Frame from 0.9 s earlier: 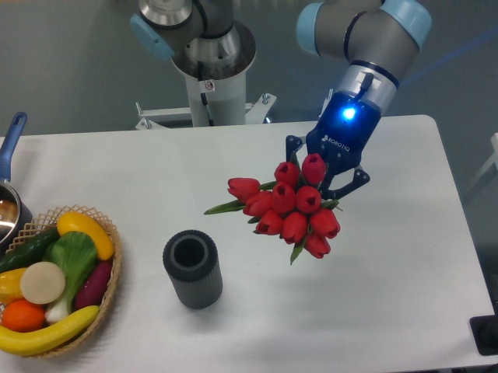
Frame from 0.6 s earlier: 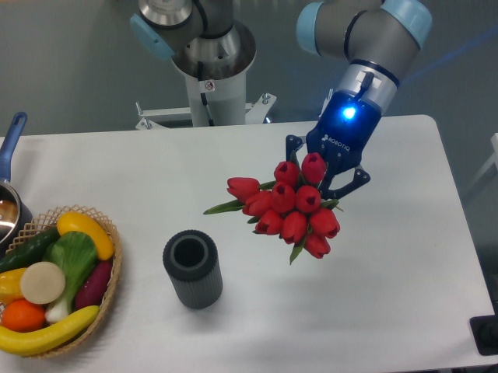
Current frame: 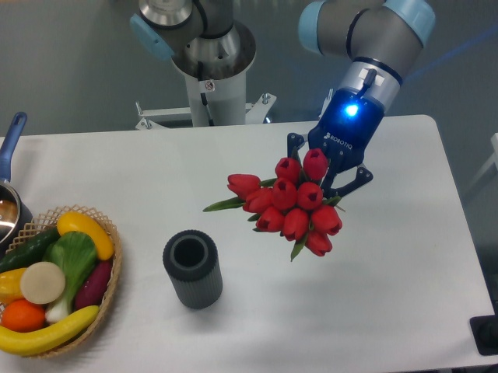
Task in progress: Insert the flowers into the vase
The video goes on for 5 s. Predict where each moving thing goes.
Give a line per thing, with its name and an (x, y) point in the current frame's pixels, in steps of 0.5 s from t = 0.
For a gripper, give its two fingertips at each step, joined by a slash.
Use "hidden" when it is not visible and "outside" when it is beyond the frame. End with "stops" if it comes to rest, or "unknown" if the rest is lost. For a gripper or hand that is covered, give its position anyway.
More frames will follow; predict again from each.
red tulip bouquet: (287, 204) (276, 193) (248, 175) (209, 164) (176, 157) (157, 164) (153, 183) (157, 204) (163, 221) (166, 233) (168, 240)
gripper: (309, 217)/(293, 208) (303, 216)/(288, 208) (261, 209)/(248, 198) (229, 202)/(217, 190) (190, 194)/(179, 180) (163, 204)/(153, 190) (164, 215)/(155, 201) (166, 234)/(157, 220) (170, 244)/(162, 231) (174, 253)/(166, 240) (178, 262)/(169, 247)

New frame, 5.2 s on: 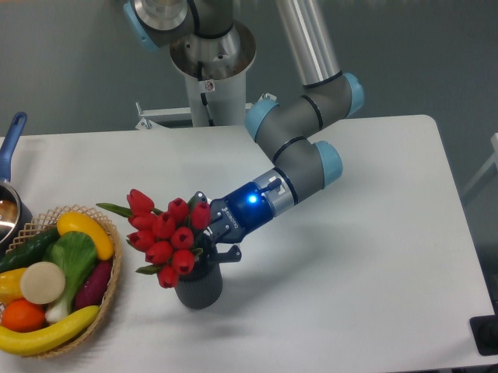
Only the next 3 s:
red tulip bouquet: (168, 241) (186, 236) (189, 236) (190, 241) (191, 244) (191, 245) (192, 241)
gripper: (178, 262)/(169, 247) (190, 268)/(169, 235) (196, 266)/(169, 224) (202, 265)/(173, 225) (211, 263)/(182, 225) (238, 250)/(206, 216) (330, 192)/(288, 174)

